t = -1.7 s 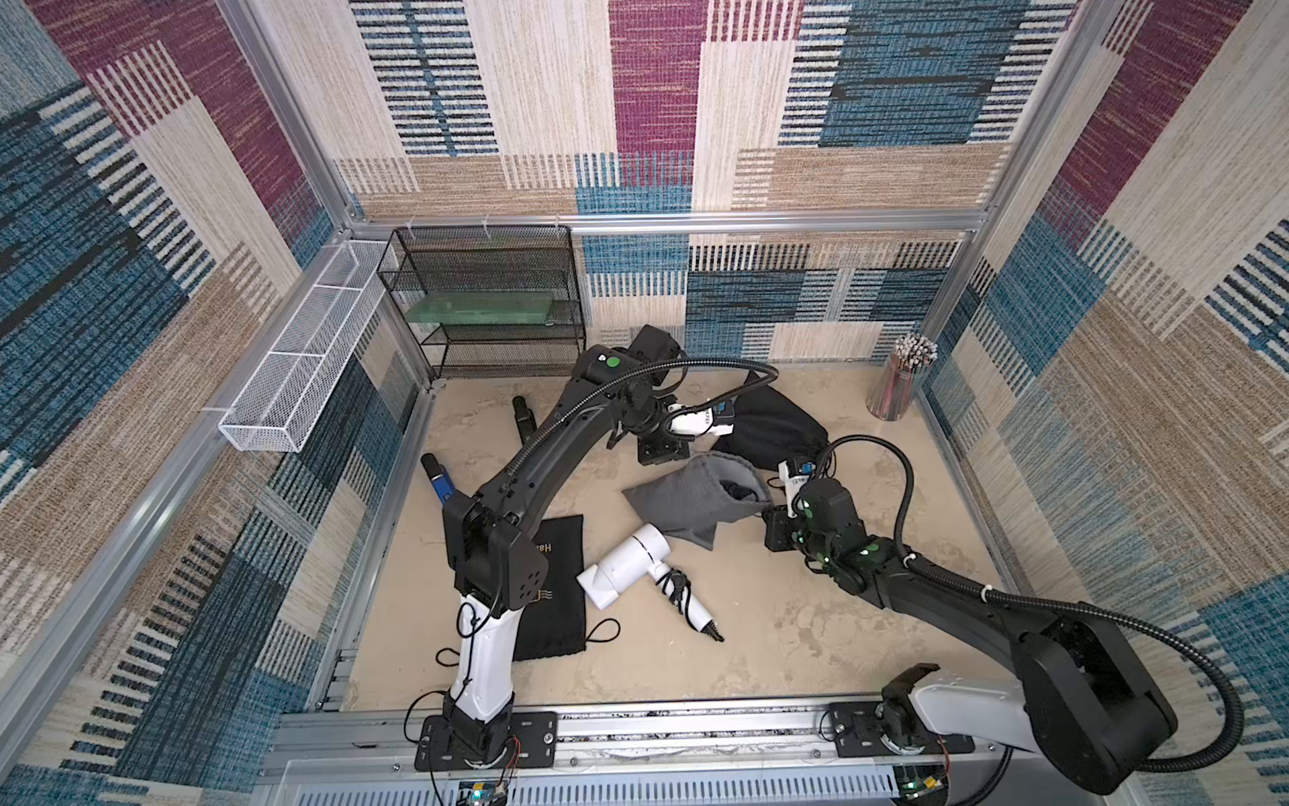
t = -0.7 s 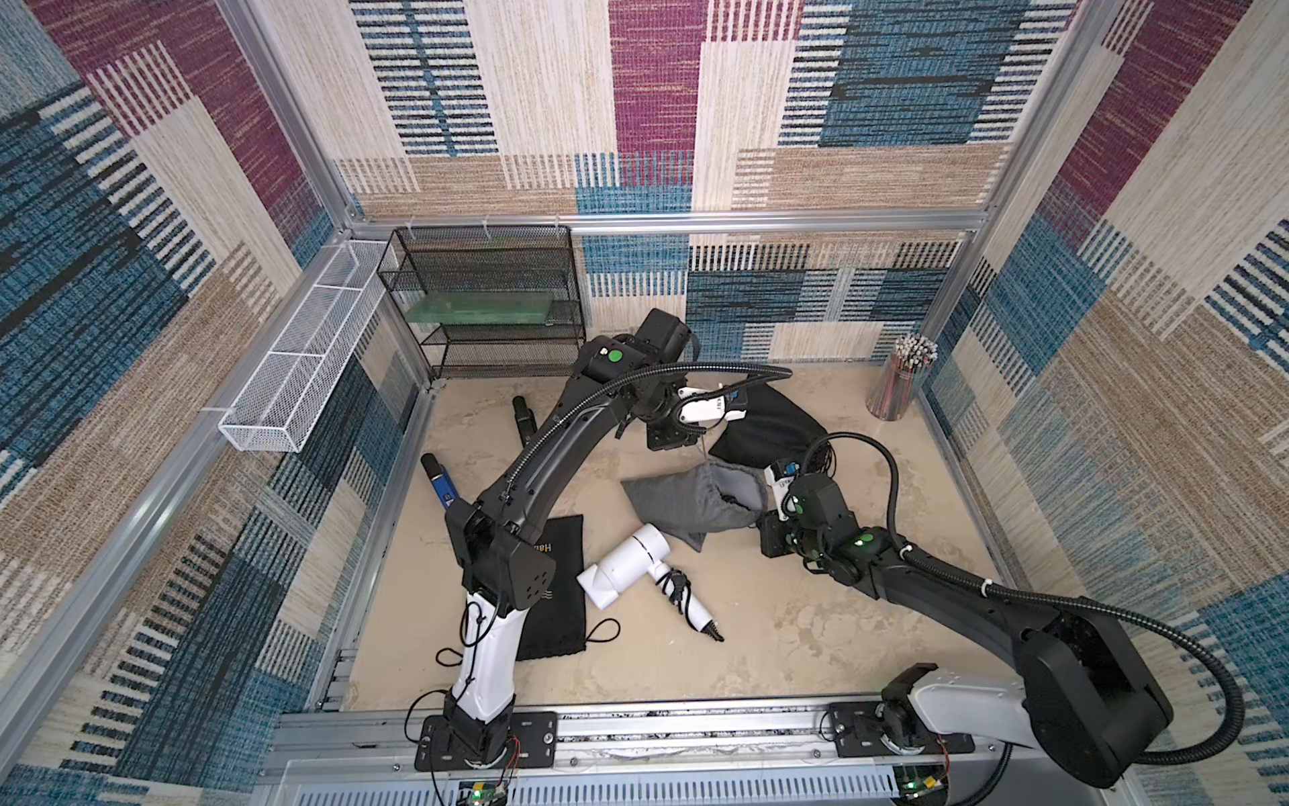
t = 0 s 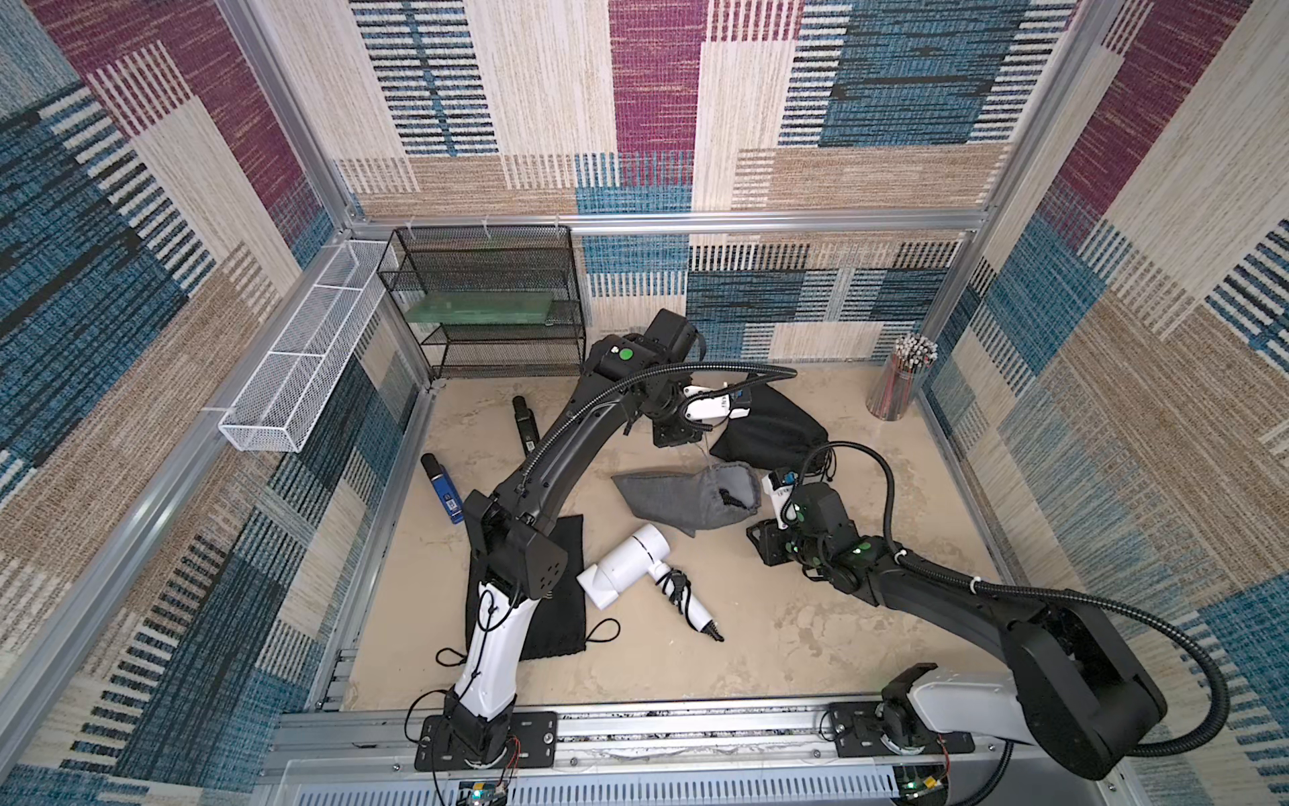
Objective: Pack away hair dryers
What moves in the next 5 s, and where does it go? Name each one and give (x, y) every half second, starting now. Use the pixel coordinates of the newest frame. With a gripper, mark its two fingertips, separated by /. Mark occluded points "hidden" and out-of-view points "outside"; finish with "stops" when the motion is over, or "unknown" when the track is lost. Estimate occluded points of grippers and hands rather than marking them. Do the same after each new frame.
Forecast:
robot's right gripper: (747, 532)/(762, 529) (758, 520)/(772, 519) (753, 470)/(770, 472) (751, 514)/(770, 514) (741, 508)/(761, 505) (736, 504)/(750, 501) (736, 498)/(737, 498) (749, 508)/(750, 507) (767, 500)/(769, 500) (757, 513)/(761, 513) (737, 535)/(755, 532)

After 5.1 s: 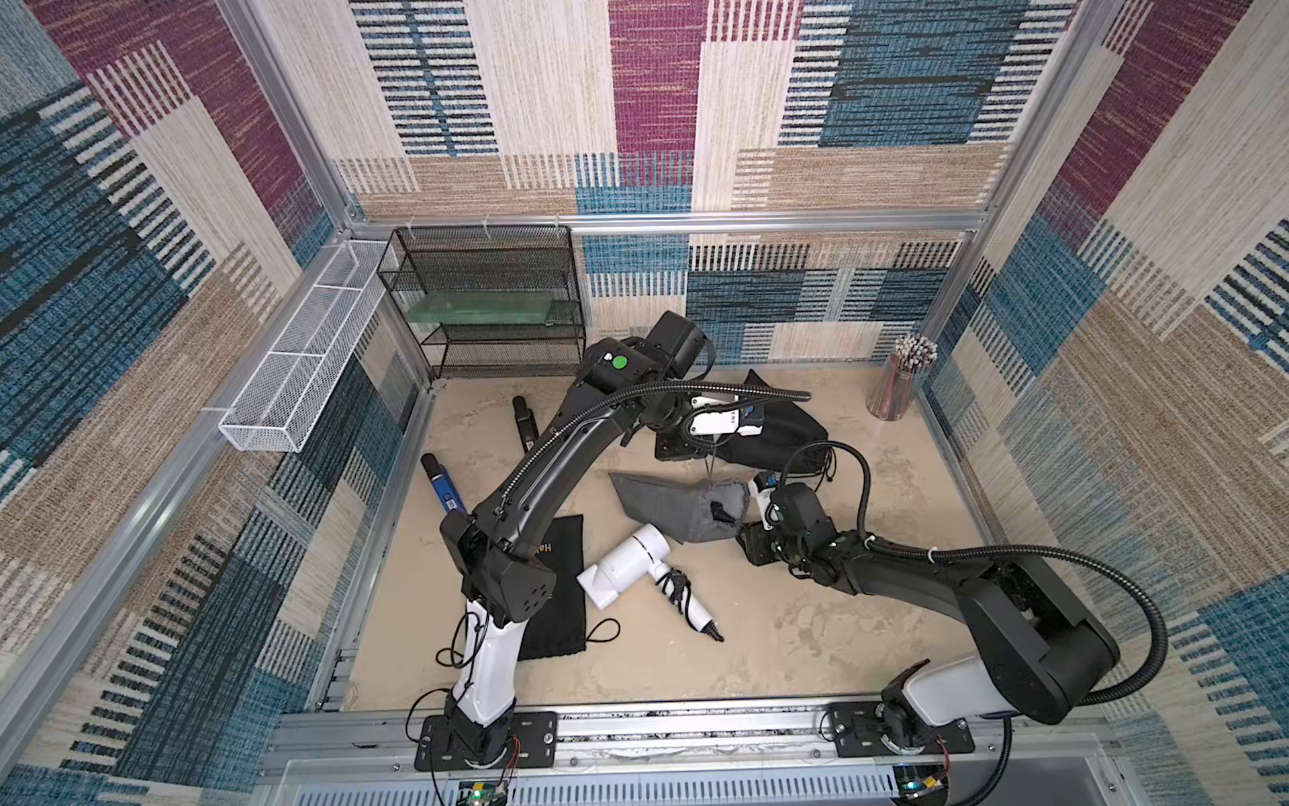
grey drawstring bag: (685, 506) (679, 500) (680, 496) (697, 494) (719, 491) (736, 487) (746, 481) (745, 479) (733, 483) (719, 480) (704, 471)
robot's left gripper: (711, 446)/(711, 447) (710, 448)/(710, 449) (705, 449)/(705, 450) (697, 437)/(697, 438) (670, 410)/(670, 411) (648, 406)/(648, 407) (621, 404)/(620, 405) (596, 399)/(596, 401) (590, 397)/(590, 398) (637, 375)/(637, 376) (657, 402)/(657, 403)
robot's right gripper: (737, 536)/(756, 531) (733, 522)/(746, 517) (740, 504)/(741, 504) (770, 483)/(772, 483) (803, 451)/(804, 452) (839, 438)/(840, 438) (872, 439)/(873, 440) (887, 449)/(887, 450) (894, 453)/(894, 454) (850, 429)/(851, 430) (781, 427)/(782, 427)

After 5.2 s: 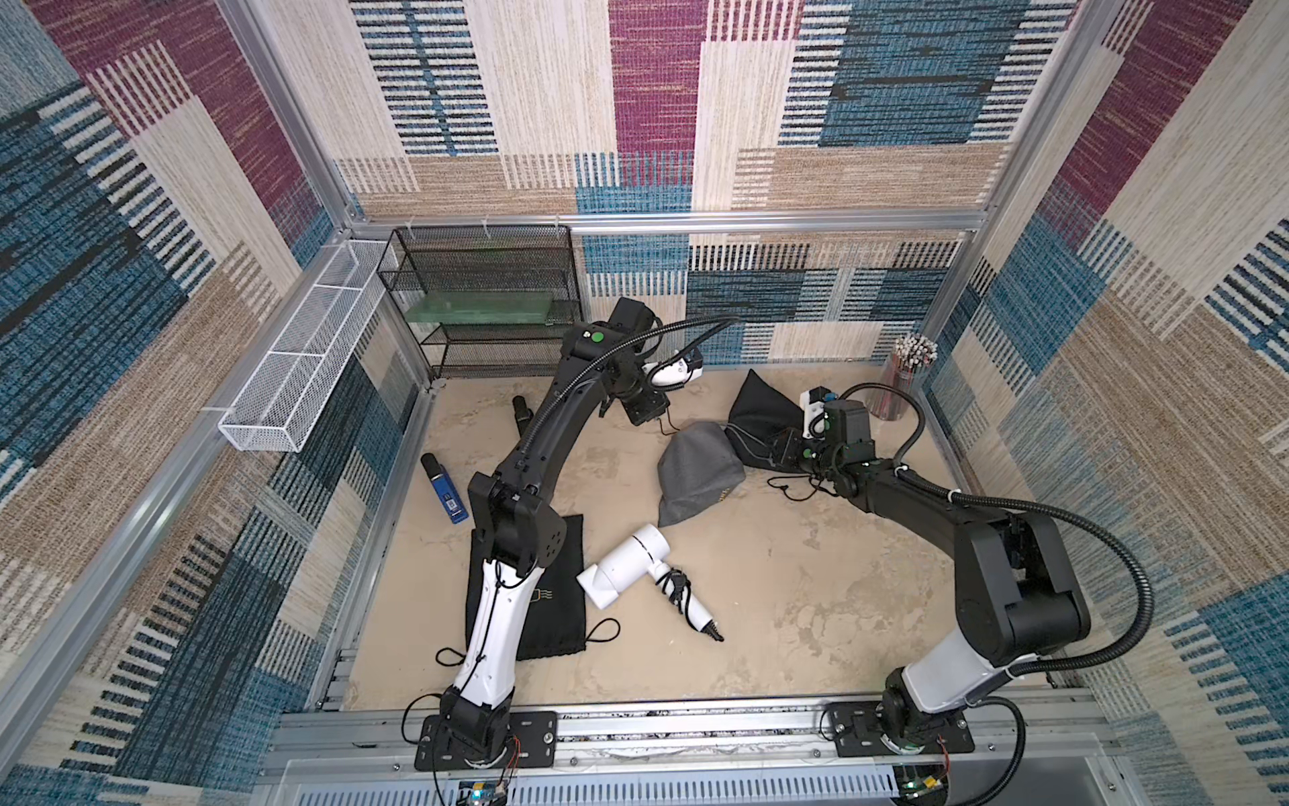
white hair dryer: (644, 576) (644, 576) (644, 576) (644, 576) (644, 576) (646, 576) (657, 559) (683, 510) (698, 469) (698, 460) (694, 458)
robot's left gripper: (659, 408)/(662, 413) (650, 414)/(663, 449) (608, 400)/(639, 424) (583, 437)/(617, 456) (583, 437)/(617, 459) (590, 442)/(622, 466) (610, 416)/(643, 445) (642, 399)/(670, 429) (668, 432)/(691, 462) (676, 425)/(692, 462) (680, 426)/(693, 466)
robot's right gripper: (767, 440)/(775, 443) (747, 469)/(776, 473) (736, 489)/(768, 488) (671, 596)/(705, 580) (670, 615)/(704, 597) (673, 603)/(691, 592) (684, 589)/(703, 578) (710, 524)/(732, 514) (733, 485)/(758, 476) (731, 484)/(756, 474) (721, 483)/(746, 471)

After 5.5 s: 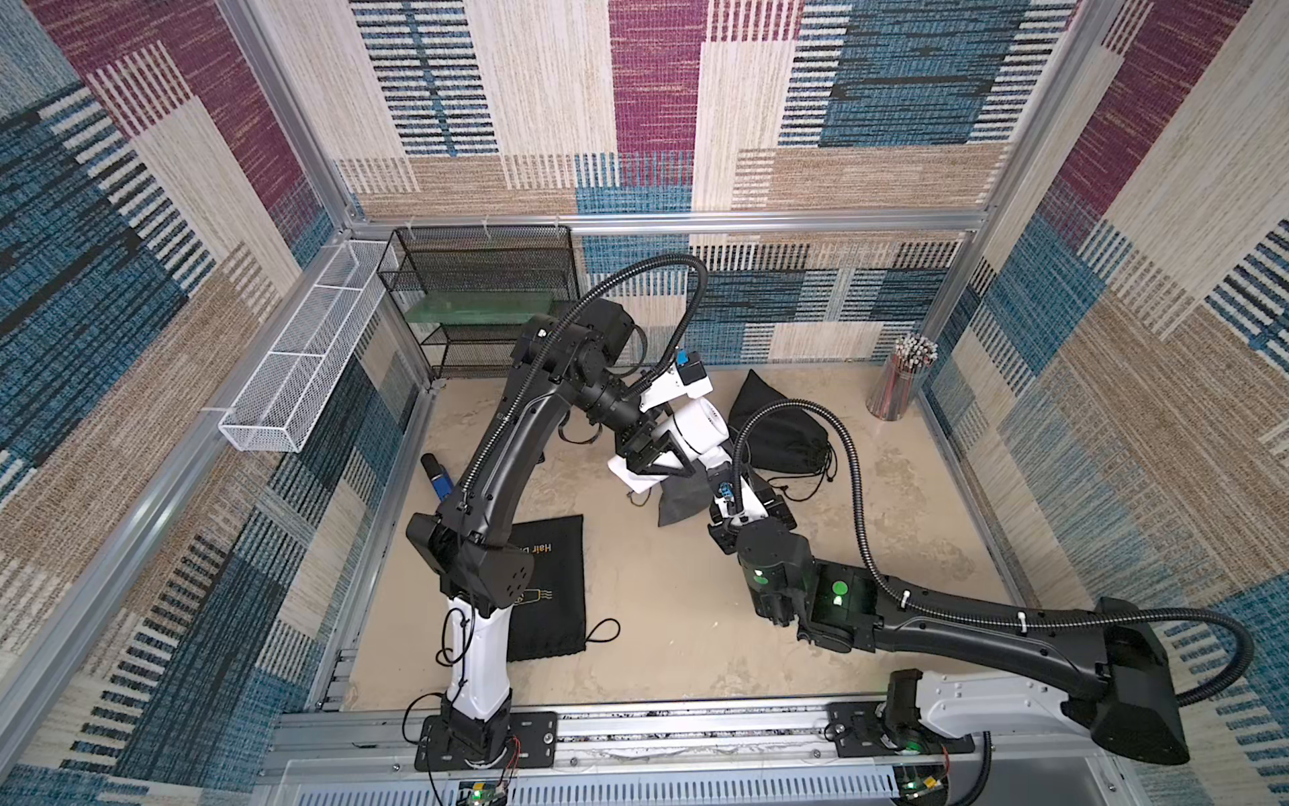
robot's right gripper: (721, 478)/(746, 468) (718, 478)/(742, 467) (716, 477)/(758, 460) (711, 505)/(748, 477) (734, 505)/(758, 480) (729, 509)/(739, 493) (728, 512)/(740, 491) (724, 518)/(734, 498) (724, 519)/(732, 500) (720, 511)/(727, 495) (700, 503)/(707, 490)

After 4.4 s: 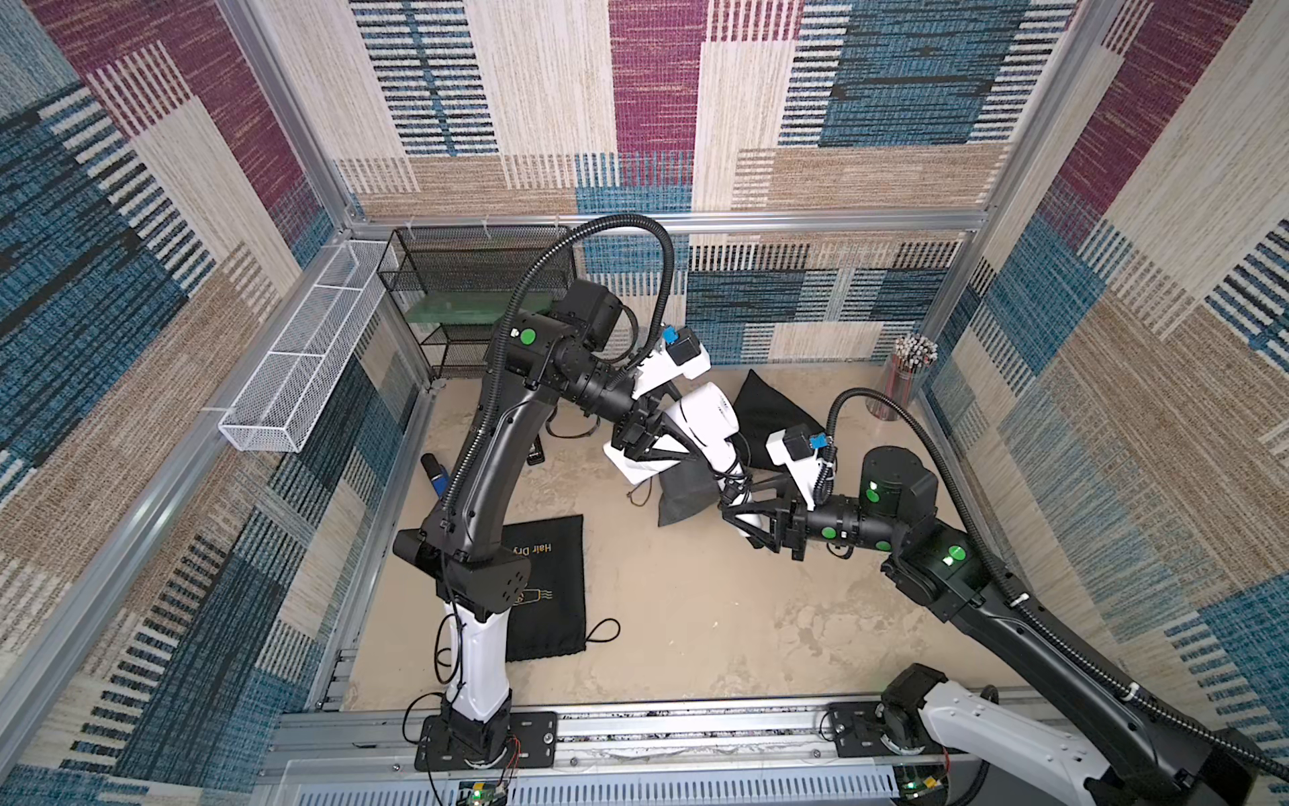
white hair dryer: (689, 447) (685, 450) (682, 449) (680, 449) (676, 452) (671, 452) (676, 448) (685, 431) (689, 419) (694, 407) (698, 399)
robot's left gripper: (699, 426)/(701, 456) (696, 425)/(702, 451) (685, 424)/(694, 453) (687, 424)/(692, 459) (683, 432)/(687, 466) (681, 428)/(687, 461) (683, 428)/(692, 457) (696, 408)/(707, 434) (697, 400)/(713, 420) (703, 391)/(719, 408) (704, 384)/(721, 399)
robot's right gripper: (722, 512)/(729, 496) (705, 501)/(712, 487) (694, 497)/(702, 483) (713, 503)/(728, 477) (711, 525)/(714, 510) (702, 526)/(705, 509) (702, 523)/(704, 508) (698, 491)/(701, 478) (690, 470)/(694, 461) (691, 453)/(696, 445) (689, 441)/(695, 435)

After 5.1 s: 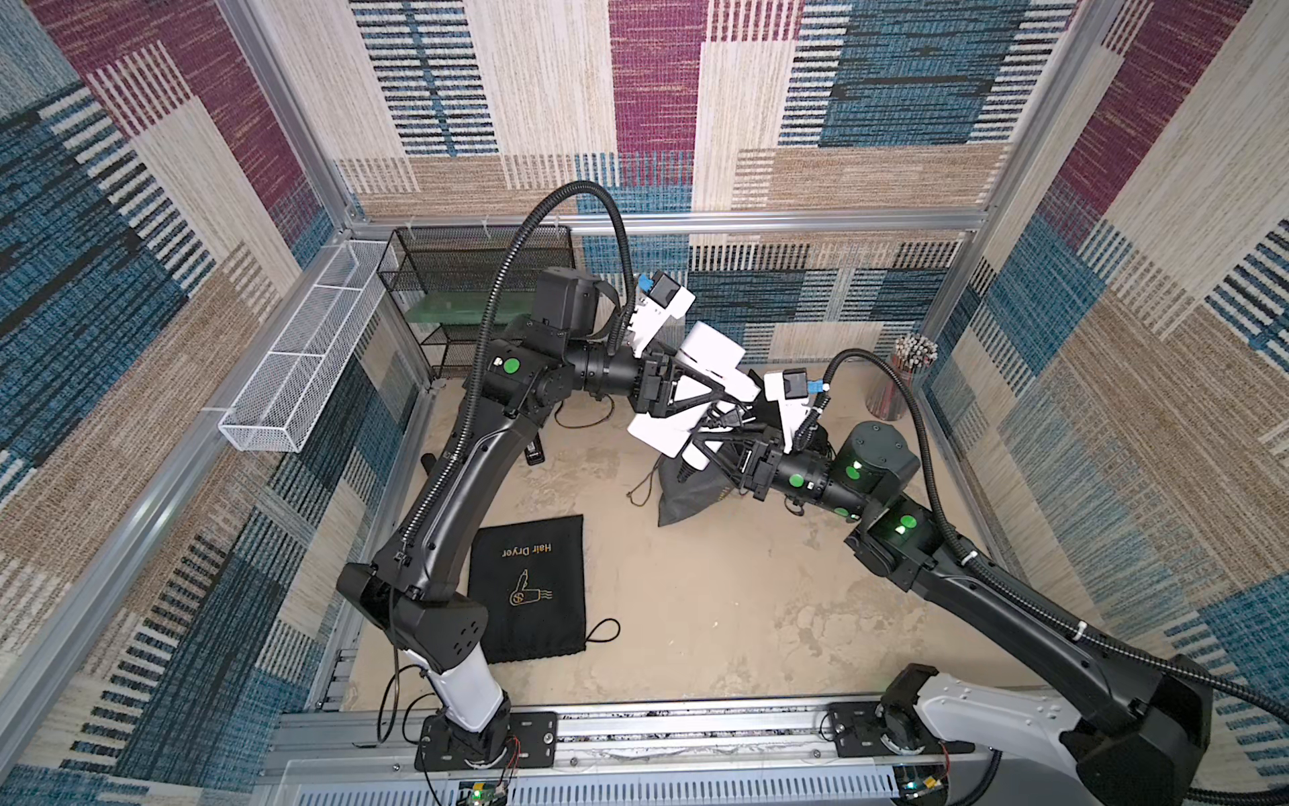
white hair dryer: (699, 397) (691, 401) (693, 401) (701, 400) (708, 400) (716, 399) (761, 401) (784, 413) (791, 415) (795, 417) (804, 415)
robot's left gripper: (706, 378)/(722, 394) (695, 381)/(712, 393) (697, 380)/(713, 391) (701, 382)/(716, 390) (705, 377)/(717, 387) (685, 369)/(708, 383) (590, 484)/(607, 515) (541, 608)/(547, 643) (557, 629)/(558, 662) (565, 634)/(567, 659) (577, 628)/(577, 629)
robot's right gripper: (694, 439)/(700, 431) (697, 471)/(715, 448) (708, 457)/(713, 435) (697, 434)/(702, 419) (692, 426)/(693, 420) (707, 428)/(709, 421) (753, 425)/(760, 421) (776, 435)/(785, 432) (783, 438)/(792, 434) (788, 440)/(796, 437) (795, 439)/(804, 436)

